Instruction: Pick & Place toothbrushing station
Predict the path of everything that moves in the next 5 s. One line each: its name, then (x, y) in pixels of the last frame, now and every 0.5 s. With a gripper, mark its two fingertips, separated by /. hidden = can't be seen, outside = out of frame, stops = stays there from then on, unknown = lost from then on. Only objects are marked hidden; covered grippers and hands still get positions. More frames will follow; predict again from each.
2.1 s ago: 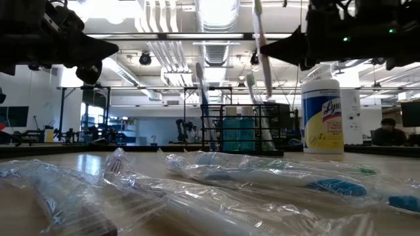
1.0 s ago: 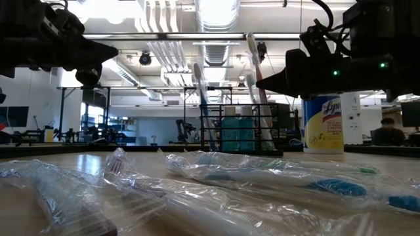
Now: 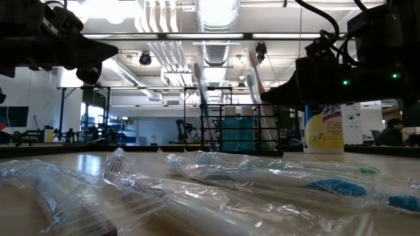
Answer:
wrapped green and white toothbrush: (289, 166) (289, 166) (289, 166) (289, 166) (289, 166) (289, 166) (289, 166) (289, 166) (289, 166) (285, 165) (270, 132)
robot's left gripper: (118, 60)/(117, 59) (118, 60)/(117, 59) (118, 60)/(117, 59) (118, 61)/(118, 60) (117, 69)/(117, 69) (121, 63)/(121, 63) (124, 61)/(124, 61) (120, 59)/(119, 58) (107, 78)/(106, 77) (110, 72)/(109, 71) (109, 71)/(109, 70)
robot's right gripper: (261, 98)/(264, 100) (271, 78)/(275, 82) (312, 47)/(311, 48) (331, 46)/(331, 46) (324, 67)/(324, 67) (329, 62)/(329, 62) (330, 62)/(330, 62) (316, 90)/(315, 91) (308, 132)/(302, 142) (318, 183)/(312, 180) (313, 167)/(312, 167)

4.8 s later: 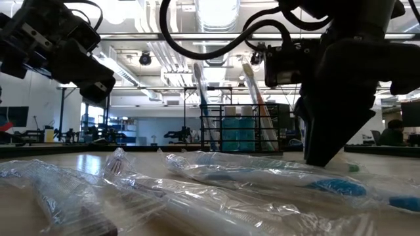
wrapped green and white toothbrush: (280, 164) (256, 84) hidden (220, 3) (214, 3) (212, 3) hidden (133, 21) (163, 28) (195, 44) (209, 53)
robot's left gripper: (110, 71)/(109, 71) (109, 46)/(108, 45) outside outside outside outside outside outside (164, 17)/(163, 16) (205, 30)/(205, 29) (217, 46)/(217, 45)
robot's right gripper: (313, 174)/(312, 174) (288, 93)/(287, 93) outside outside outside outside outside outside (295, 9)/(295, 9) (315, 20)/(315, 20) (318, 21)/(318, 21)

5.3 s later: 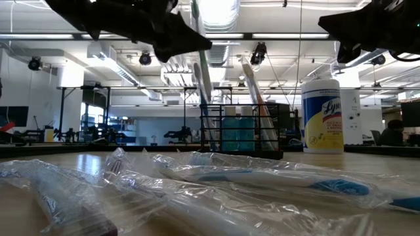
wrapped green and white toothbrush: (203, 51) (205, 77) (208, 86) (210, 96) (213, 103) stops
robot's left gripper: (209, 45)/(209, 44) (213, 73)/(214, 72) (218, 93)/(219, 92) (219, 99)/(220, 98) (218, 90)/(223, 84) (195, 51)/(188, 36) (126, 47)/(125, 46) (108, 57)/(107, 56) (106, 61)/(106, 61) (106, 61)/(106, 61) (104, 72)/(103, 71)
robot's right gripper: (318, 21)/(318, 21) (318, 22)/(318, 22) (318, 22)/(318, 22) (318, 22)/(318, 22) (318, 22)/(318, 22) (317, 25)/(317, 25) (317, 26)/(317, 26) (317, 26)/(317, 26) (305, 33)/(305, 33) (288, 42)/(288, 42) (241, 41)/(241, 41)

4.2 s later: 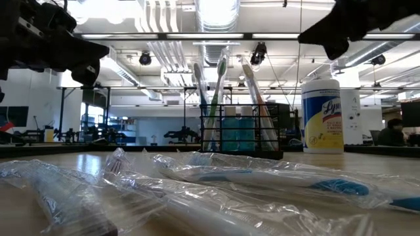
wrapped blue and white toothbrush: (306, 179) (306, 179) (306, 179) (306, 179) (306, 179) (303, 176) (290, 115) (293, 44) (315, 26) (329, 30) (322, 20)
wrapped blue and white toothbrush: (262, 178) (262, 178) (262, 178) (262, 178) (262, 178) (262, 178) (257, 177) (253, 176) stops
robot's left gripper: (107, 59)/(106, 59) (106, 66)/(105, 65) (104, 72)/(103, 71) (104, 71)/(104, 71) (104, 71)/(104, 71) (104, 71)/(104, 71) (104, 71)/(104, 71) (104, 71)/(104, 71) (105, 71)/(105, 71) (109, 72)/(108, 71) (116, 76)/(116, 76)
robot's right gripper: (298, 40)/(298, 40) (279, 46)/(279, 46) (246, 78)/(246, 78) (226, 128)/(234, 134) (233, 151)/(241, 155) (240, 170)/(244, 171) (232, 136)/(232, 136) outside (307, 2)/(307, 2) (327, 16)/(327, 16) outside

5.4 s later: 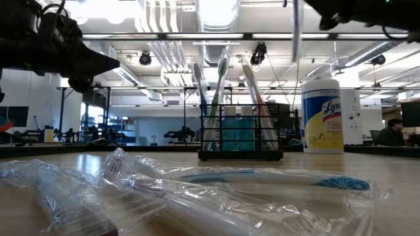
wrapped blue and white toothbrush: (298, 12) (281, 44) (263, 76) (259, 99) (262, 102) stops
robot's left gripper: (117, 71)/(117, 71) (117, 73)/(117, 73) (117, 74)/(117, 74) (117, 74)/(116, 74) (117, 74)/(116, 74) (117, 74)/(117, 74) (117, 74)/(116, 74) (115, 73)/(115, 73) (110, 69)/(110, 69) (109, 67)/(108, 66) (107, 66)/(106, 66)
robot's right gripper: outside (271, 25)/(271, 25) (260, 61)/(260, 61) (256, 86)/(256, 86) (262, 92)/(262, 92) (263, 84)/(264, 85) (269, 52)/(273, 56) (273, 28)/(273, 36) (240, 44)/(240, 55) (208, 95)/(220, 111) (216, 176)/(228, 175)

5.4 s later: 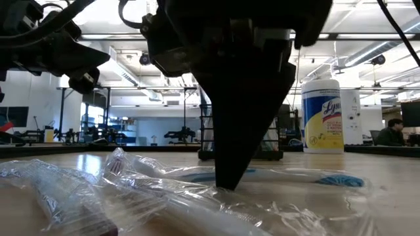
wrapped blue and white toothbrush: (250, 175) (232, 127) (294, 3) (323, 4) (334, 10) (326, 16) (296, 14) (265, 13) (255, 18) (251, 17) (248, 20)
robot's left gripper: (107, 66)/(106, 66) (107, 66)/(106, 66) (107, 68)/(106, 67) (103, 65)/(103, 64) (106, 61)/(106, 61) (116, 39)/(115, 38) (166, 22)/(158, 8) outside outside outside outside
robot's right gripper: (233, 199)/(236, 192) (231, 132)/(232, 132) outside outside outside (331, 14)/(330, 15) outside outside (247, 13)/(247, 14) (241, 11)/(241, 11) (238, 14)/(238, 15)

